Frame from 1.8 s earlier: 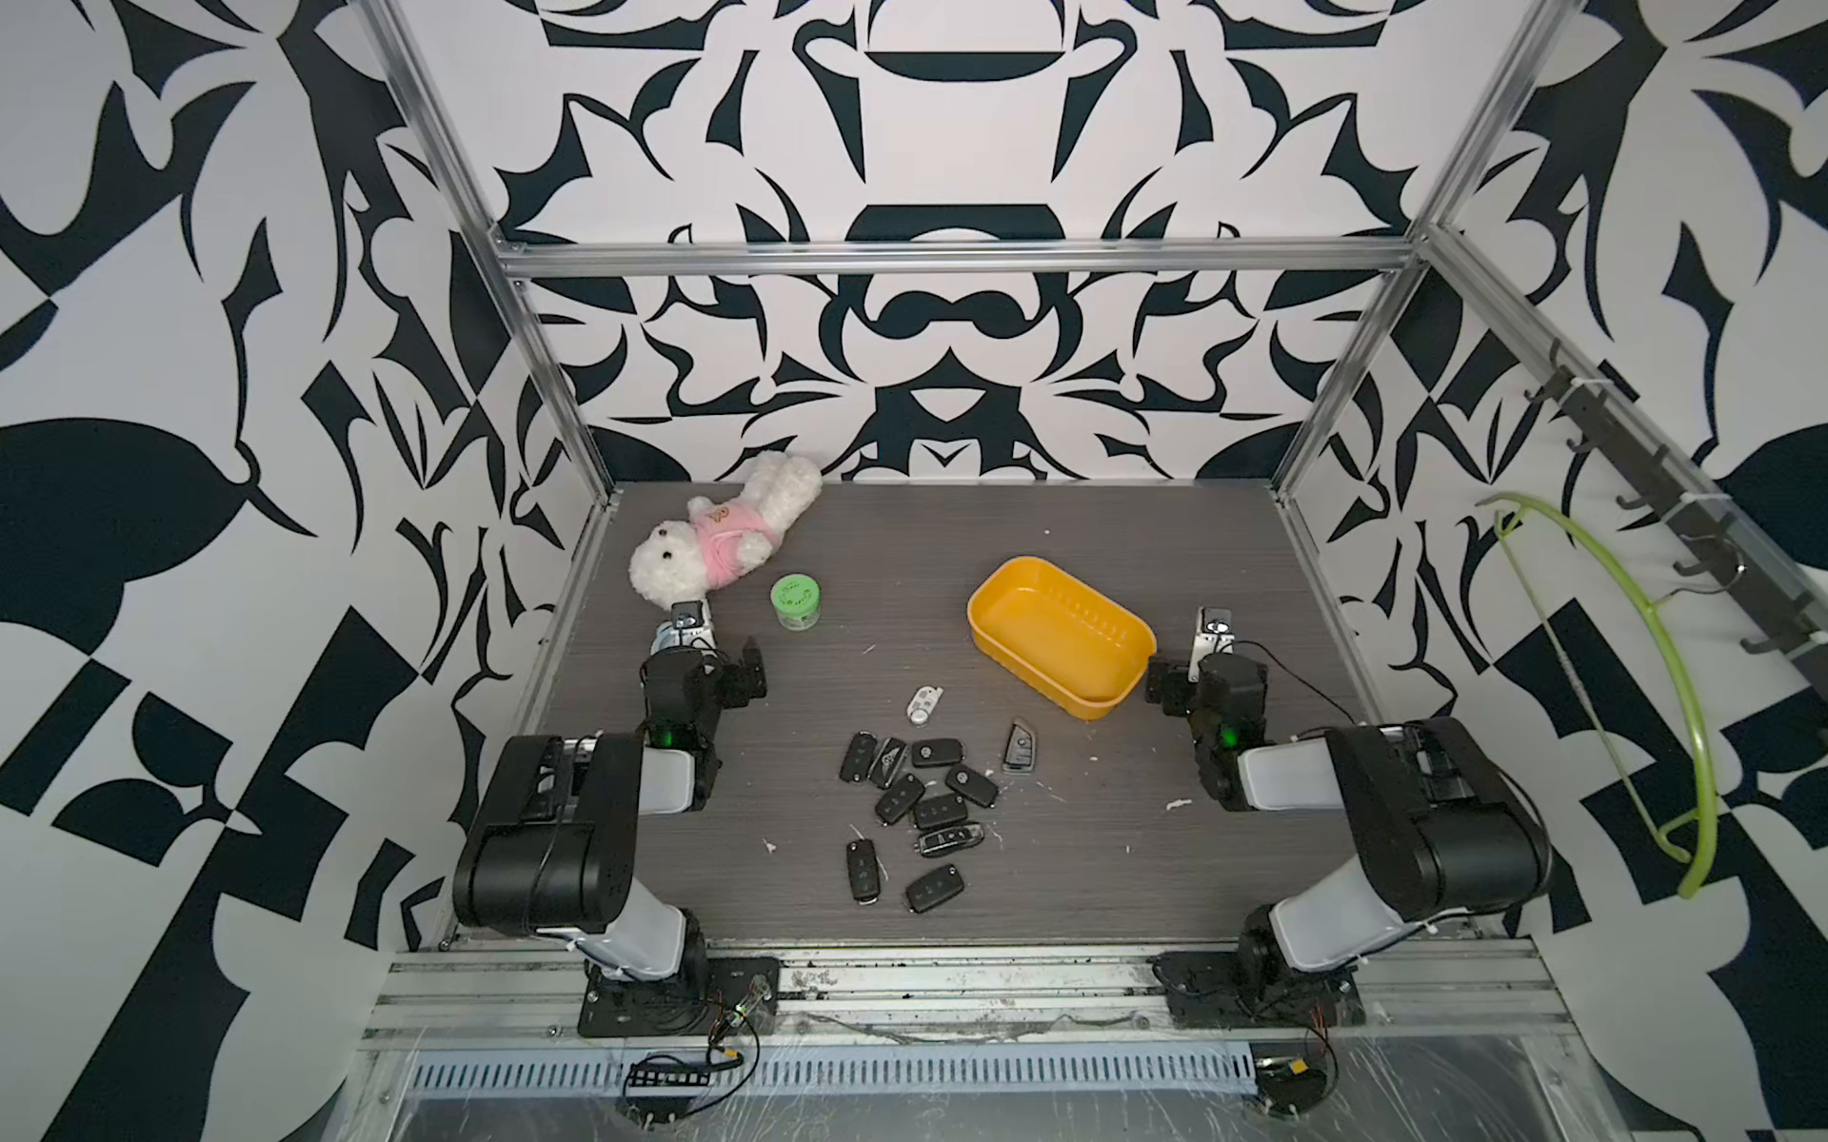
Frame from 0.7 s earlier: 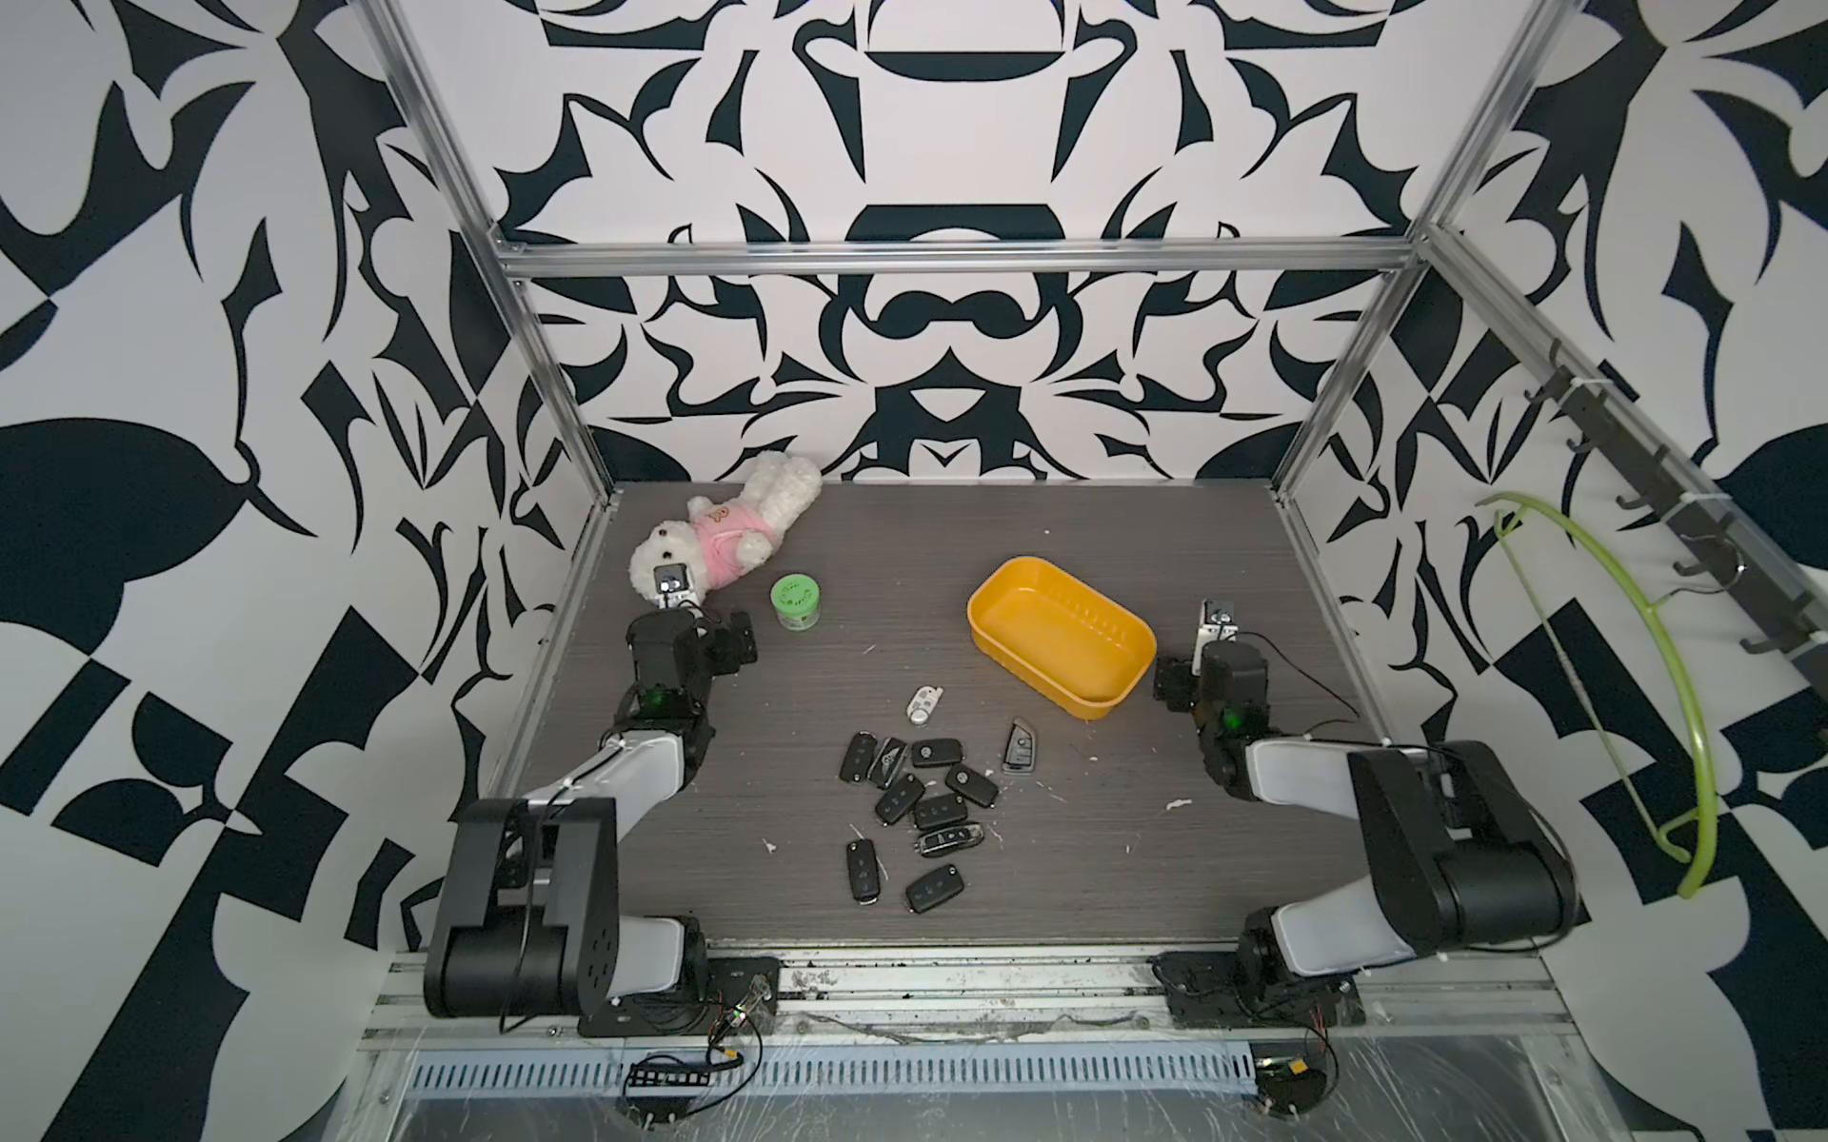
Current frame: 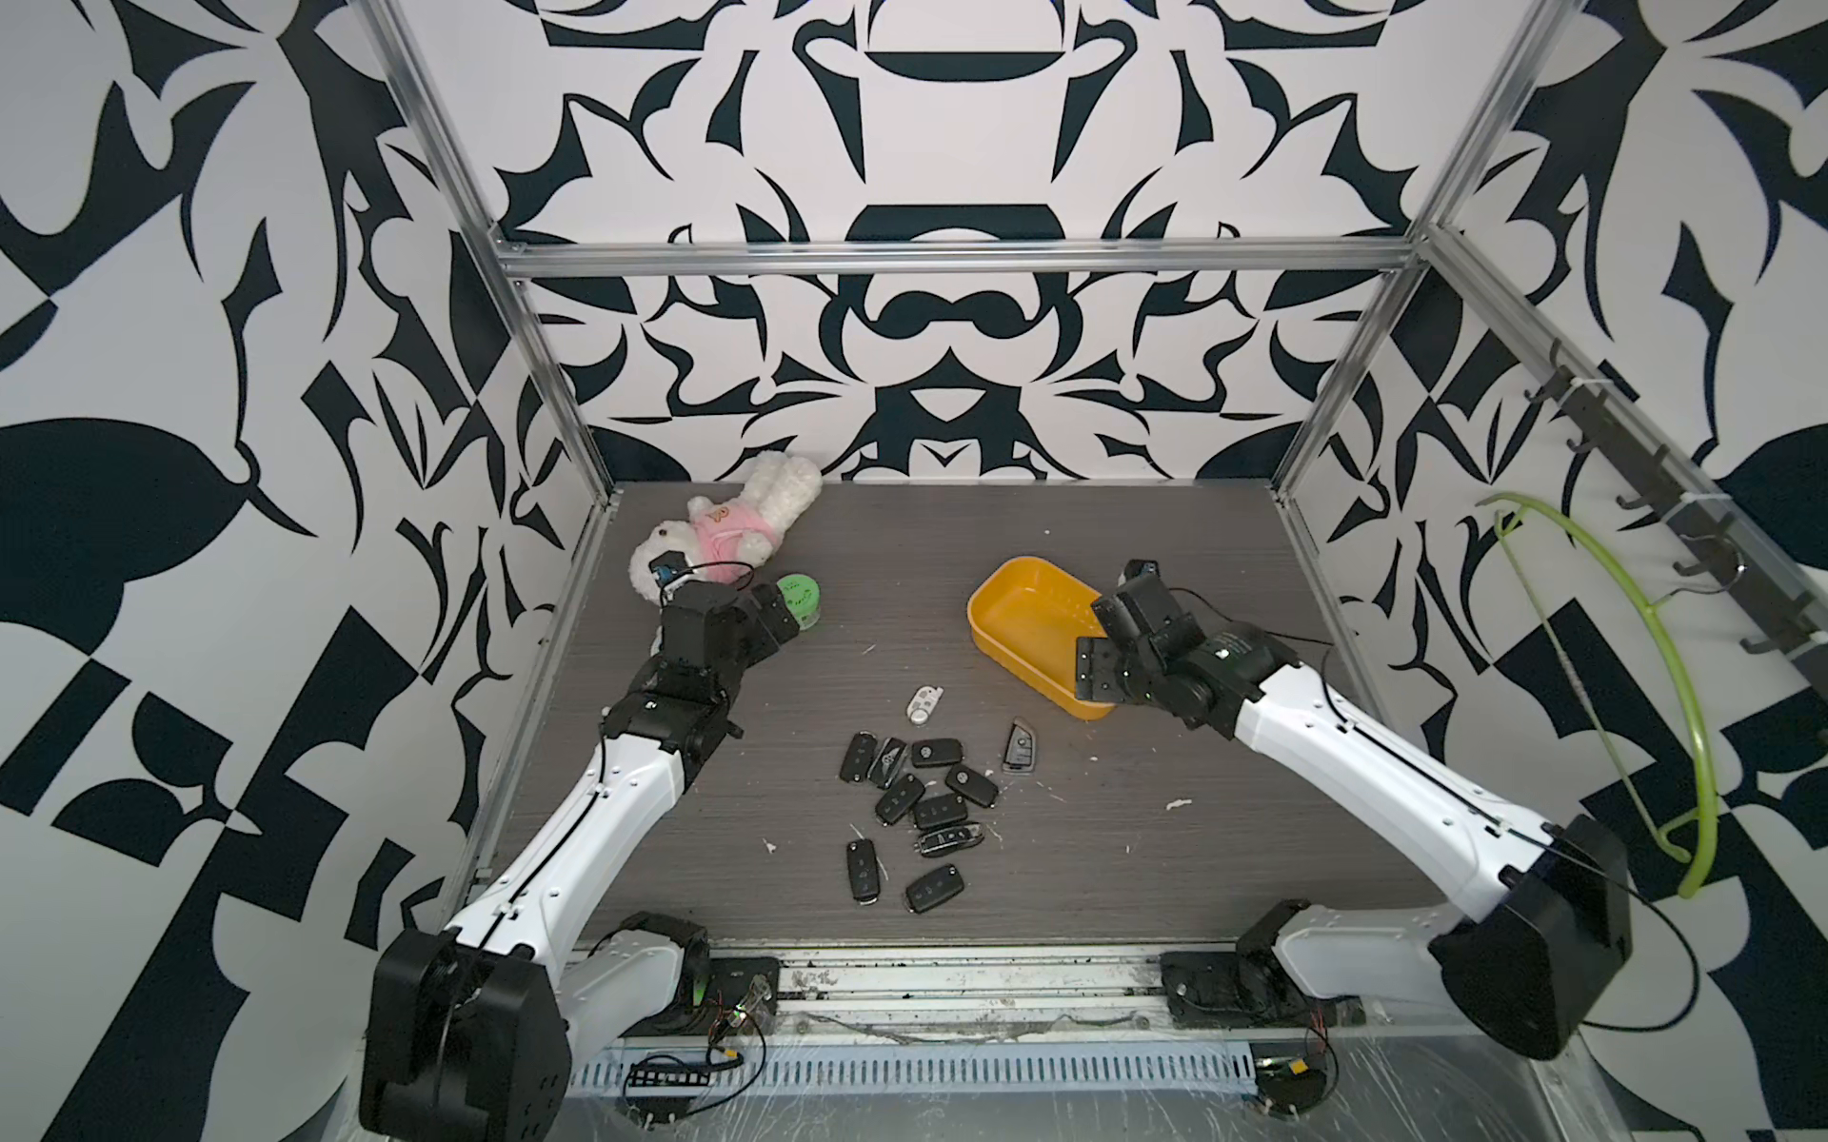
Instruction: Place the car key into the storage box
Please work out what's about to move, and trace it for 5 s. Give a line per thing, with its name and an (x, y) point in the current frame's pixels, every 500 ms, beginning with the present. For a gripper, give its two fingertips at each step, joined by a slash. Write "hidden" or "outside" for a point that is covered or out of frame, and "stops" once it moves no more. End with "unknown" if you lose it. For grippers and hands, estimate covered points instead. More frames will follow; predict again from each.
yellow storage box: (1063, 637) (1063, 637) (1057, 637) (1033, 623) (1007, 622) stops
robot's left gripper: (713, 627)/(777, 590) (784, 645)/(842, 608) (777, 645)/(836, 608) (774, 645)/(833, 607) (776, 648)/(834, 609) stops
robot's right gripper: (1080, 661)/(1145, 668) (1116, 647)/(1163, 672) (1121, 652)/(1146, 670) (1119, 652)/(1121, 653) (1074, 610)/(1076, 610) (1057, 613)/(1095, 617) (1021, 687)/(1064, 692) (996, 729)/(1040, 737) (998, 746)/(1039, 754) stops

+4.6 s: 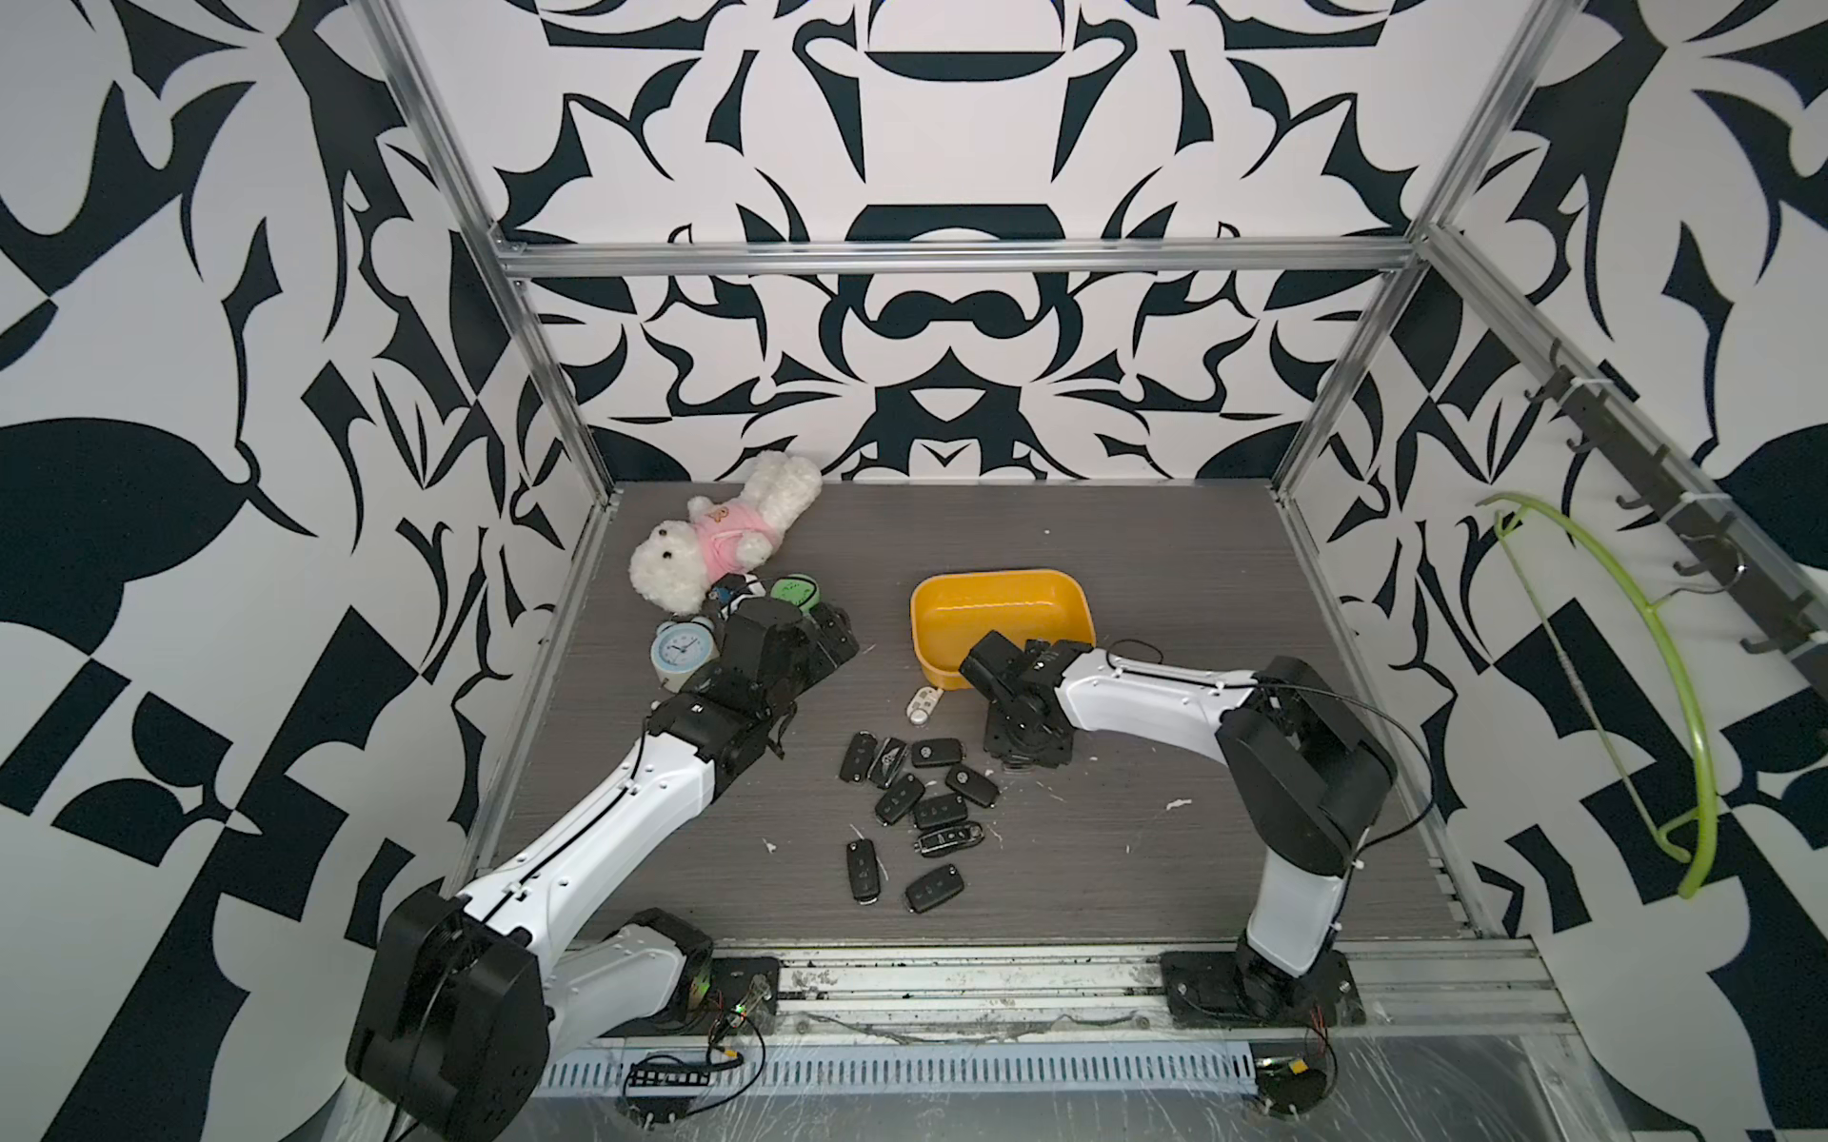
robot's left gripper: (788, 655)/(845, 615) (786, 656)/(843, 616) (787, 659)/(843, 617) (790, 672)/(846, 630) (796, 676)/(850, 632) (783, 679)/(838, 634) (779, 683)/(834, 637) (764, 673)/(830, 638) (791, 679)/(863, 667) (822, 722)/(883, 715) (821, 734)/(883, 730)
robot's right gripper: (1004, 746)/(1029, 751) (1008, 740)/(1034, 745) (1024, 657)/(1051, 659) (1041, 609)/(1065, 611) (1033, 616)/(1056, 617) (1036, 628)/(1058, 630) (1027, 625)/(1067, 629) (1010, 550)/(1072, 563) (1016, 630)/(1074, 649) (998, 673)/(1057, 691) (999, 673)/(1059, 692)

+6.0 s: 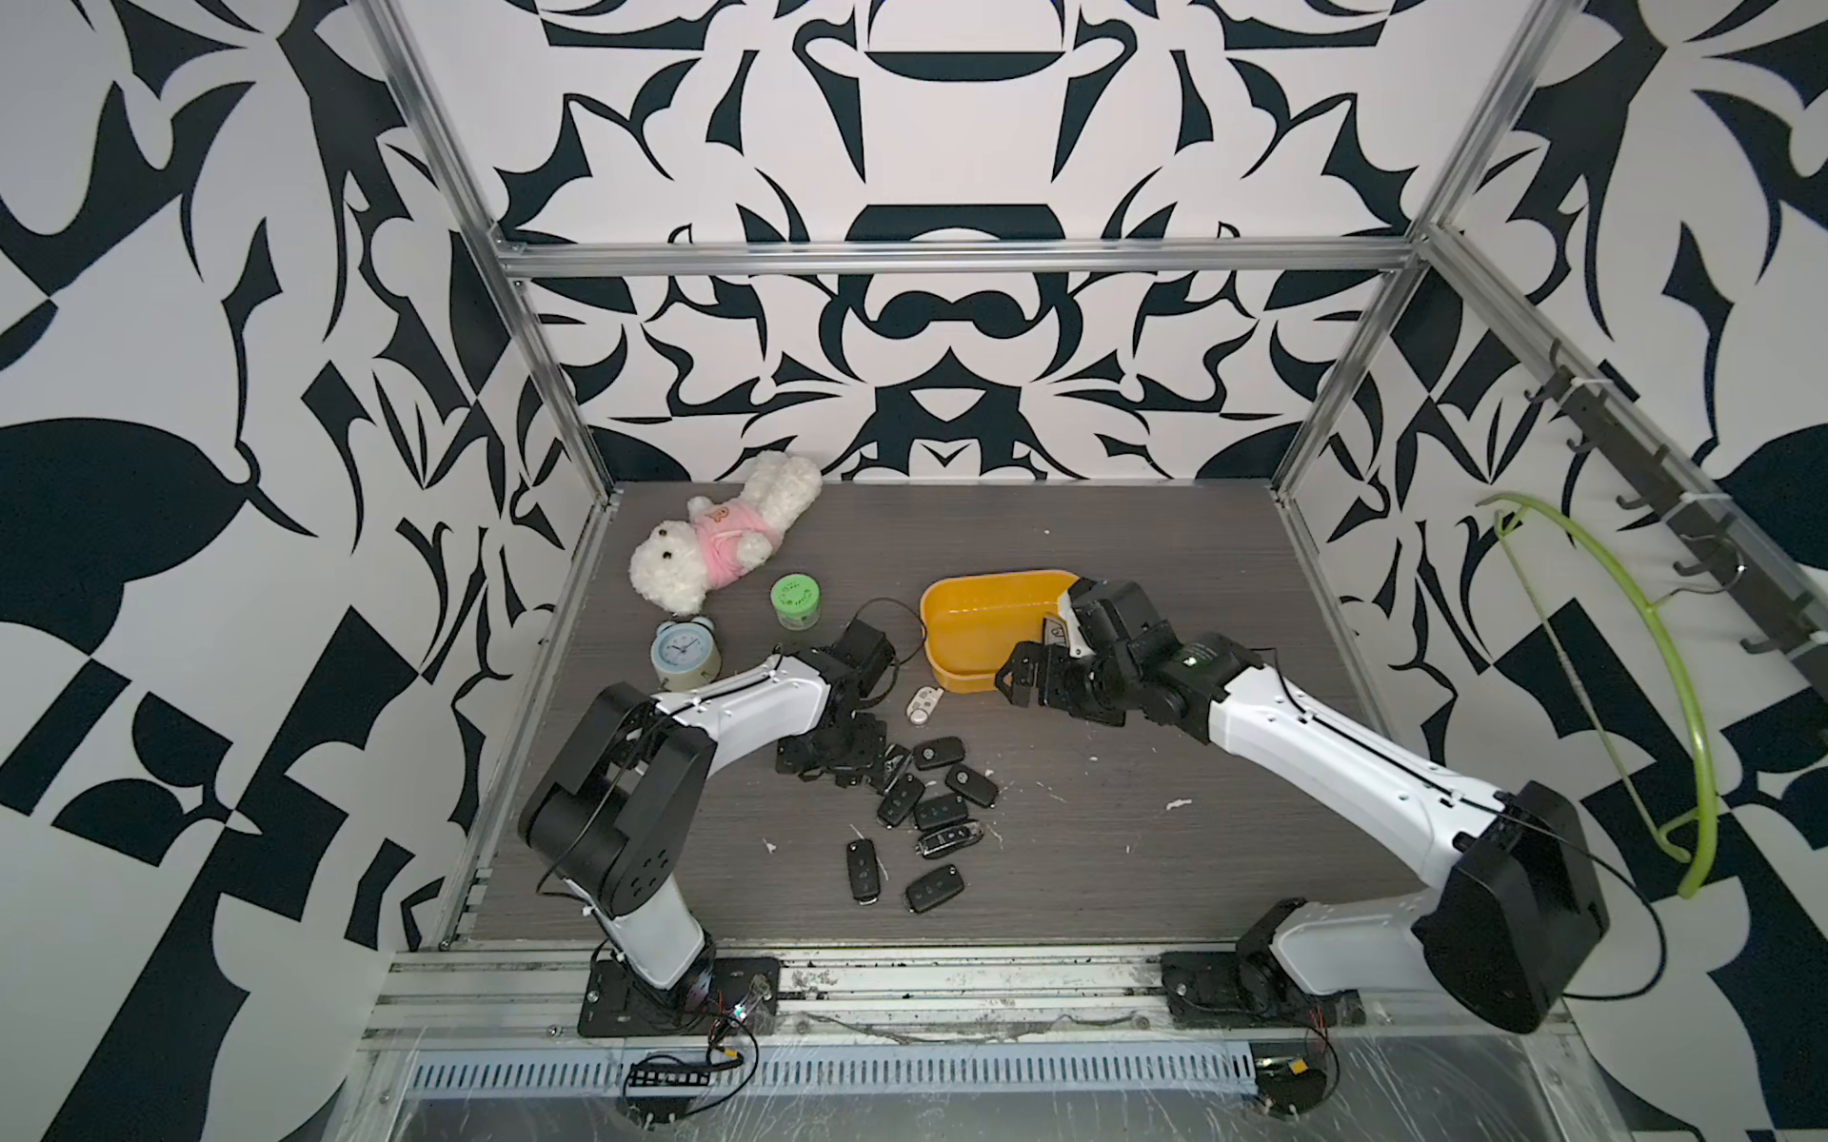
black rectangular car key: (854, 759) hidden hidden hidden hidden hidden hidden (957, 657) stops
robot's left gripper: (806, 765)/(869, 767) (827, 769)/(859, 770) (833, 764)/(859, 765) (858, 690)/(885, 688) (938, 623)/(965, 621) (954, 626)/(979, 623) (946, 649)/(970, 646) (937, 647)/(981, 641) (946, 609)/(993, 603) (882, 595)/(950, 571) (833, 682)/(902, 655)
robot's right gripper: (994, 679)/(1056, 696) (991, 673)/(1053, 689) (990, 673)/(1053, 689) (1000, 667)/(1065, 683) (1025, 662)/(1093, 681) (1070, 658)/(1140, 682) (1095, 656)/(1167, 681) (1095, 657)/(1167, 681) (1050, 677)/(1117, 683) (993, 728)/(1043, 719) (976, 784)/(1019, 760)

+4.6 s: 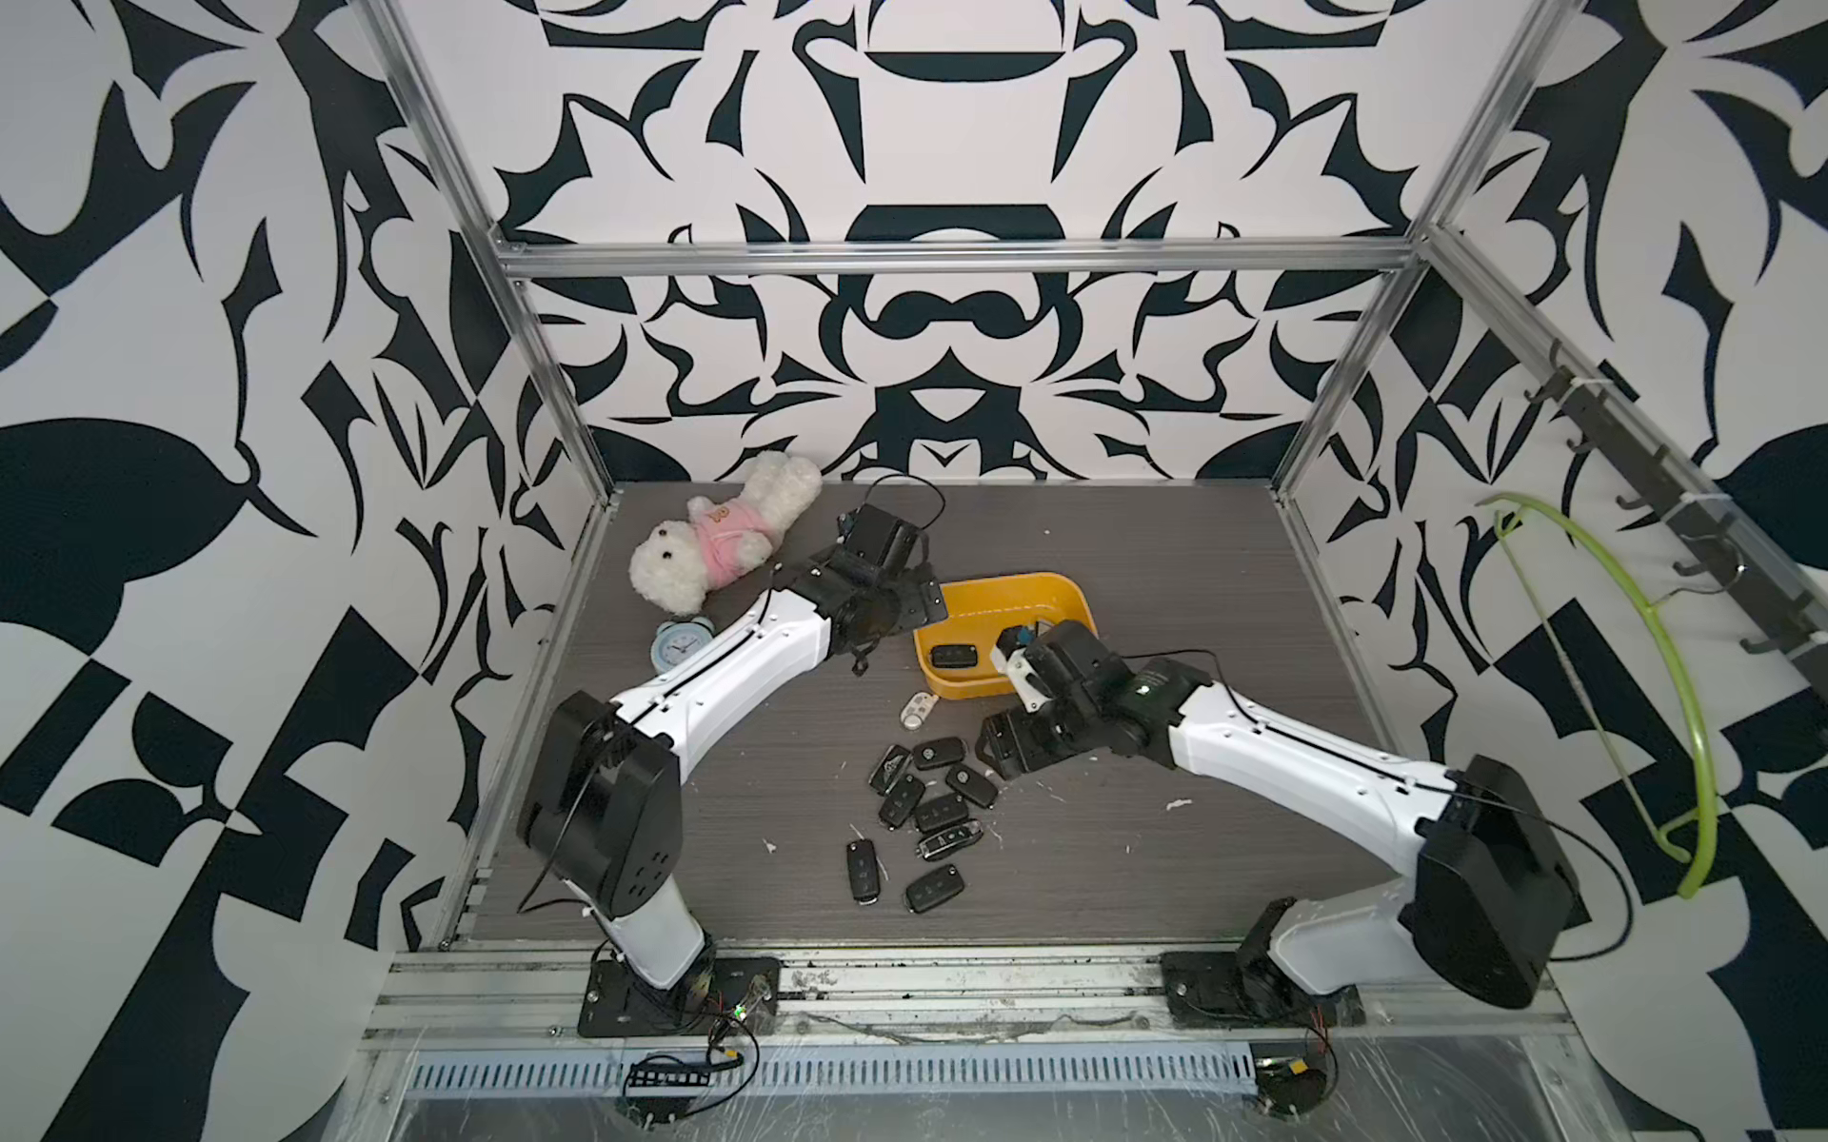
robot's left gripper: (867, 622)/(935, 599) (825, 693)/(892, 664) stops
robot's right gripper: (975, 749)/(1022, 734) (978, 790)/(1020, 764) (968, 810)/(1006, 777) (966, 801)/(1003, 769) (949, 796)/(983, 767) (948, 791)/(970, 773) (950, 789)/(968, 775) (956, 759)/(975, 746) (1006, 663)/(1027, 656) (1012, 616)/(1034, 614) (1007, 635)/(1027, 636)

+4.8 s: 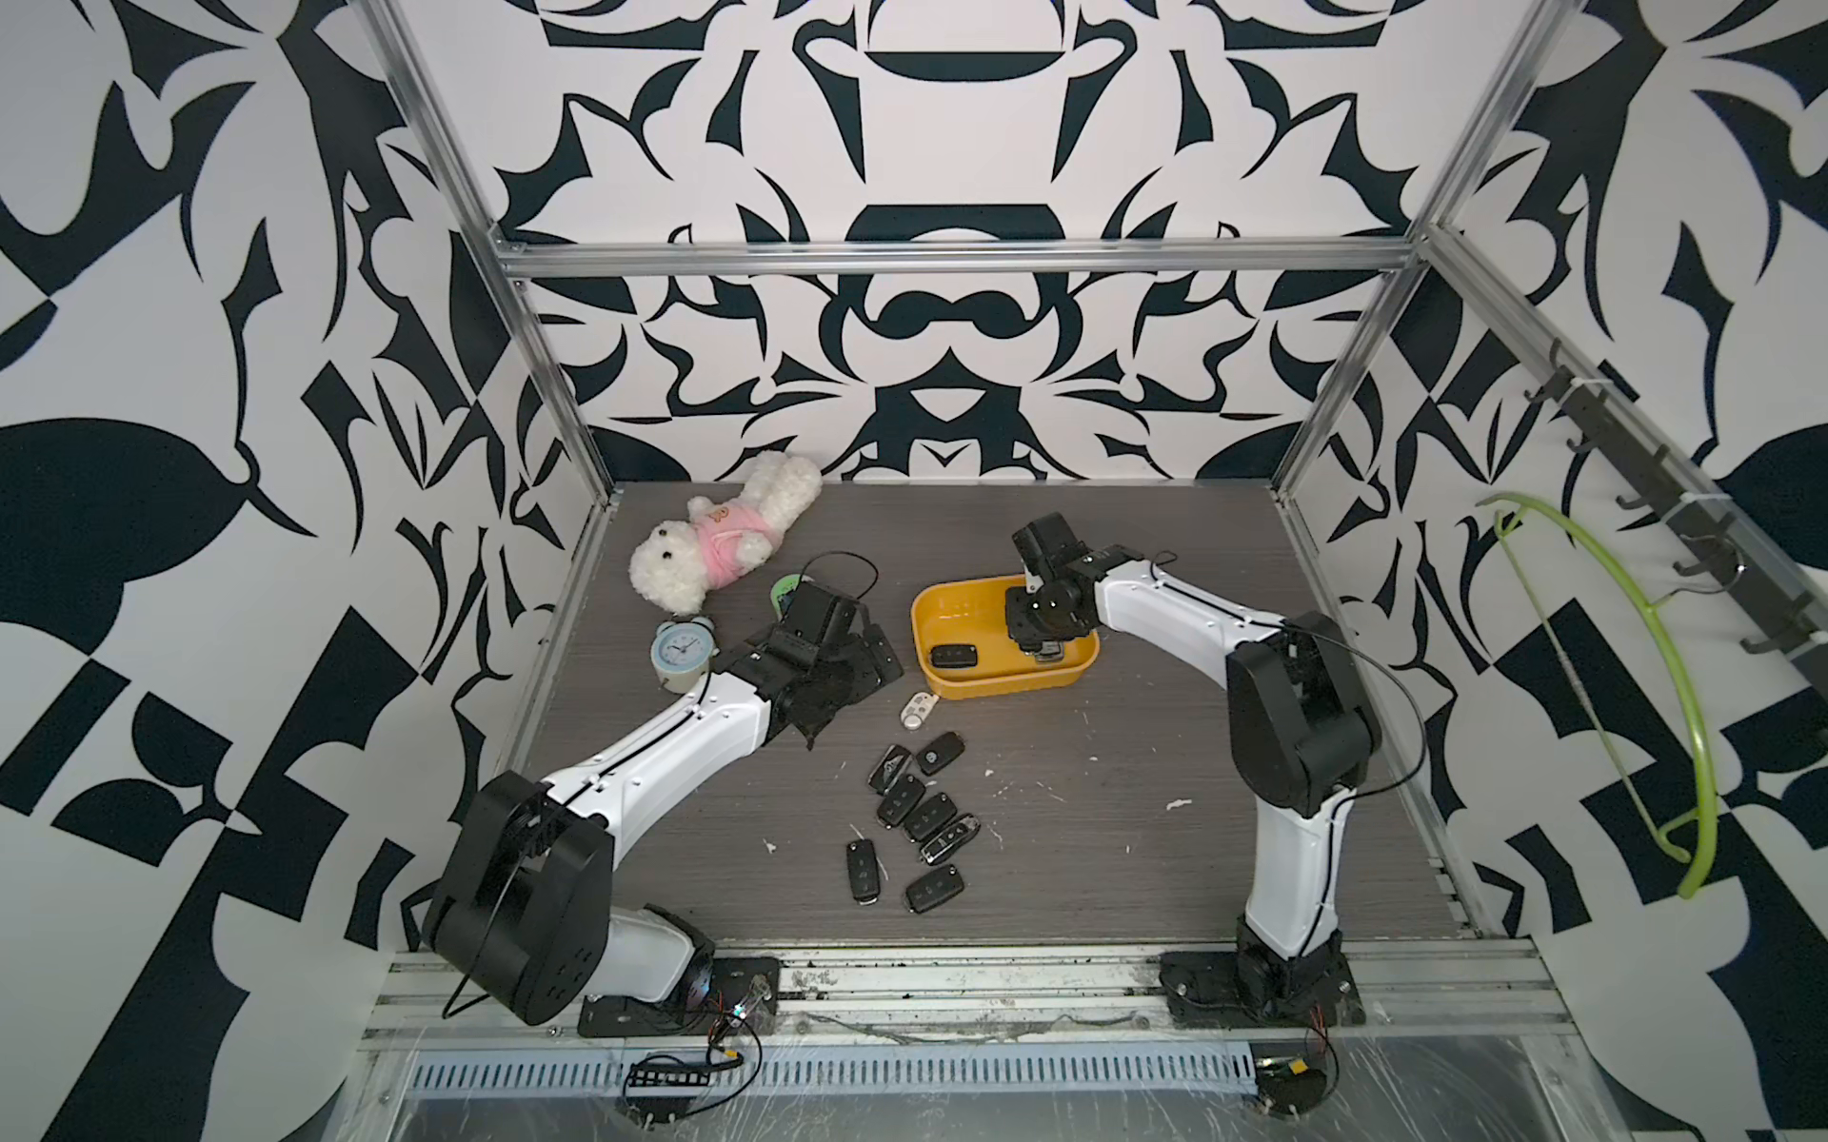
robot's left gripper: (834, 697)/(894, 659) (833, 698)/(893, 660) (833, 698)/(892, 659) (818, 694)/(887, 673) (844, 702)/(904, 703) (895, 725)/(933, 730) (900, 704)/(940, 714) (908, 704)/(944, 719) (910, 707)/(935, 719) (913, 709)/(931, 718) (873, 701)/(893, 706)
robot's right gripper: (1010, 622)/(1030, 623) (1005, 641)/(1025, 642) (995, 635)/(1032, 637) (990, 582)/(1039, 588) (1012, 647)/(1074, 663) (1026, 645)/(1089, 663) stops

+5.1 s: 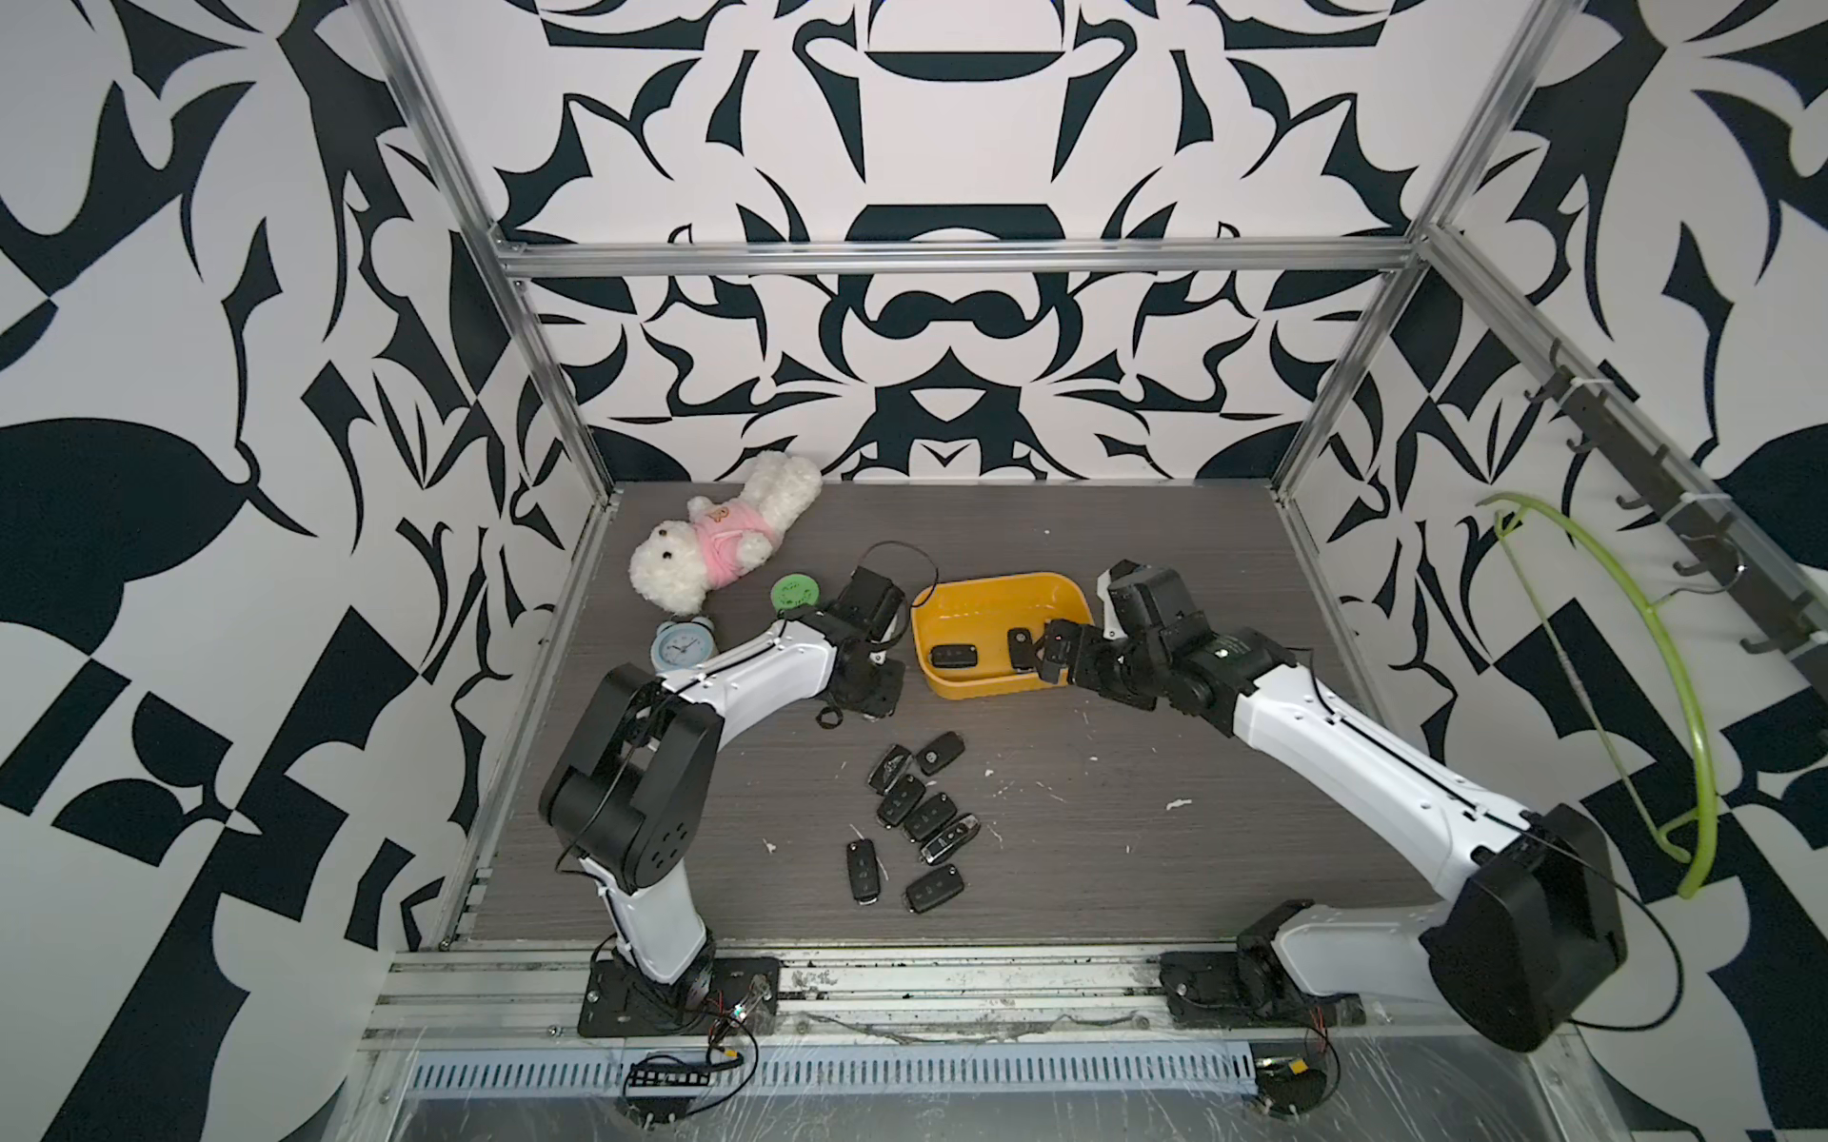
robot's left gripper: (868, 697)/(888, 701) (872, 640)/(893, 641) (945, 606)/(967, 603) (980, 632)/(1000, 628) (973, 643)/(993, 639) (968, 638)/(1006, 631) (927, 579)/(999, 563) (780, 655)/(846, 618) (766, 681)/(826, 635) stops
robot's right gripper: (1028, 652)/(1090, 673) (1029, 651)/(1091, 673) (1032, 652)/(1095, 673) (1046, 652)/(1110, 673) (1050, 661)/(1114, 682) (1050, 661)/(1114, 682) (1002, 692)/(1062, 689) (924, 853)/(966, 809) (918, 918)/(959, 868) (917, 925)/(958, 870) (925, 911)/(953, 846)

